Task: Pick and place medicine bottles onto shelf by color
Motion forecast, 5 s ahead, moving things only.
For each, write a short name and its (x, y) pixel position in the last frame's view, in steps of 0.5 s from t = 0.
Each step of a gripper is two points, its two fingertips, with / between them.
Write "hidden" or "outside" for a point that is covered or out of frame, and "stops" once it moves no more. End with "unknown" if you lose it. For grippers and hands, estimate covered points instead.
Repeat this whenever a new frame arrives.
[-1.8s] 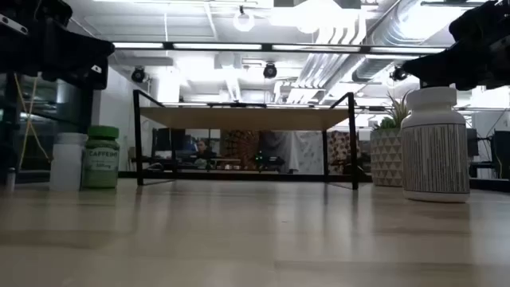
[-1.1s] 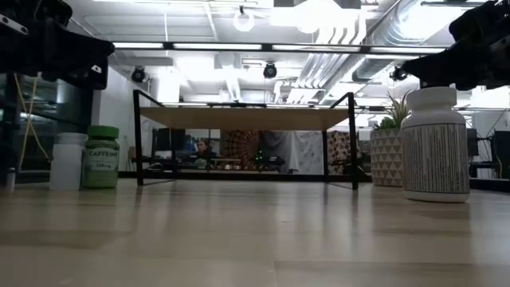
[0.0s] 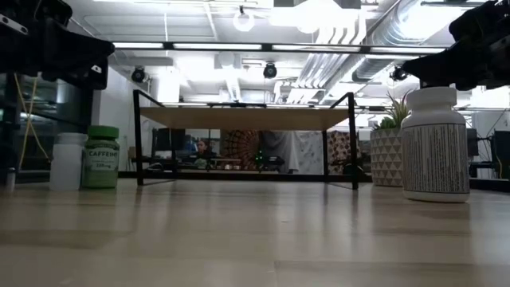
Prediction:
robot's left gripper: (112, 47)/(111, 47) (111, 47)/(111, 47) (112, 47)/(112, 47) (112, 47)/(112, 47) (112, 47)/(111, 47) (118, 32)/(117, 30) outside (162, 3)/outside (93, 77)/(96, 60) (102, 108)/(109, 101) (104, 128)/(109, 129)

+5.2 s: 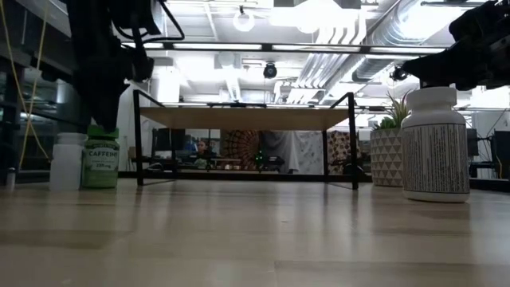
green caffeine bottle: (101, 157) (101, 157) (101, 157) (131, 105) (170, 40) (174, 62) (178, 84) (181, 94) (184, 93) (181, 94) (181, 96)
robot's left gripper: (106, 131)/(112, 133) (102, 139)/(105, 141) (103, 139)/(105, 140) (120, 105)/(122, 98) (167, 30)/(173, 21) (180, 71)/(188, 69) (173, 83)/(183, 82) (177, 85)/(187, 83) (177, 85)/(188, 83) (174, 86)/(186, 84) (175, 88)/(186, 87)

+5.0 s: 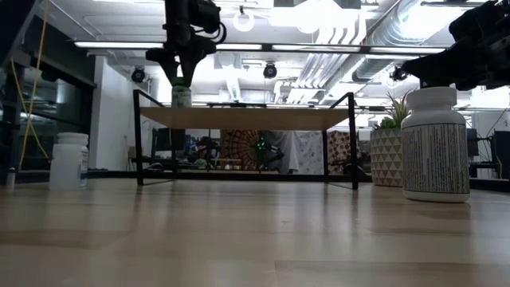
robot's left gripper: (175, 88)/(186, 87) (180, 93)/(191, 91) (181, 90)/(196, 88) (189, 76)/(205, 71) (230, 19)/(242, 4) outside outside outside stops
robot's right gripper: (403, 69)/(403, 69) (403, 69)/(403, 69) (403, 69)/(403, 69) (403, 69)/(403, 69) (403, 69)/(403, 69) (403, 69)/(403, 69) (403, 69)/(403, 69) (404, 32)/(404, 32) (399, 18)/(399, 19) outside/(381, 28) (415, 55)/(422, 85)

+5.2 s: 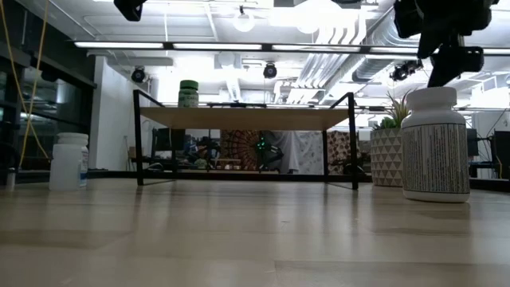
large white bottle with printed label: (434, 145) (434, 145) (434, 145) (432, 133) (408, 96) (305, 34) (314, 82) (315, 91) stops
robot's right gripper: (420, 61)/(430, 90) (418, 74)/(434, 86) (418, 95)/(436, 104) (417, 104)/(433, 109) (382, 17)/(387, 40) (308, 7)/(319, 17) (307, 72)/(320, 76) (307, 77)/(326, 82) (308, 69)/(327, 75) (328, 31)/(344, 43) (384, 24)/(395, 43)

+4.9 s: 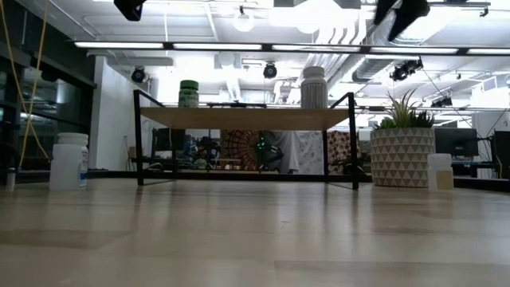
small plain white bottle: (65, 167) (65, 167) (65, 167) (65, 167) (65, 167) (65, 167) (65, 167) (65, 167) (65, 167) (66, 167) (87, 100)
robot's left gripper: outside outside outside outside outside outside (93, 99)/(80, 89) (81, 138)/(53, 143) (80, 154)/(56, 158) (76, 159)/(63, 161) (102, 91)/(91, 85)
robot's right gripper: (377, 26)/(390, 42) outside/(380, 32) outside/(365, 16) outside/(362, 19) outside/(365, 24) (379, 23)/(365, 56) (364, 17)/(354, 50) (364, 22)/(354, 52) stops

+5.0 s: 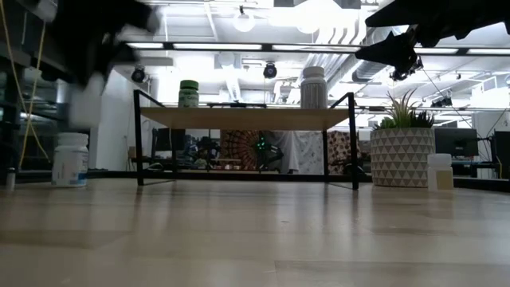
small plain white bottle: (87, 100) (175, 58) (175, 97) (178, 99) stops
robot's left gripper: (102, 91)/(91, 85) (177, 58)/(175, 56) (174, 95)/(176, 93) (176, 96)/(179, 94) (177, 97)/(181, 94) (187, 62)/(193, 56) outside (177, 9)/outside stops
robot's right gripper: (365, 26)/(355, 55) (365, 25)/(355, 56) (365, 25)/(356, 56) (365, 26)/(356, 57) (365, 26)/(356, 57) (365, 26)/(356, 57) (365, 26)/(356, 57) (365, 26)/(356, 57) (368, 33)/(368, 65) (432, 130)/(455, 132) (424, 158)/(446, 159)

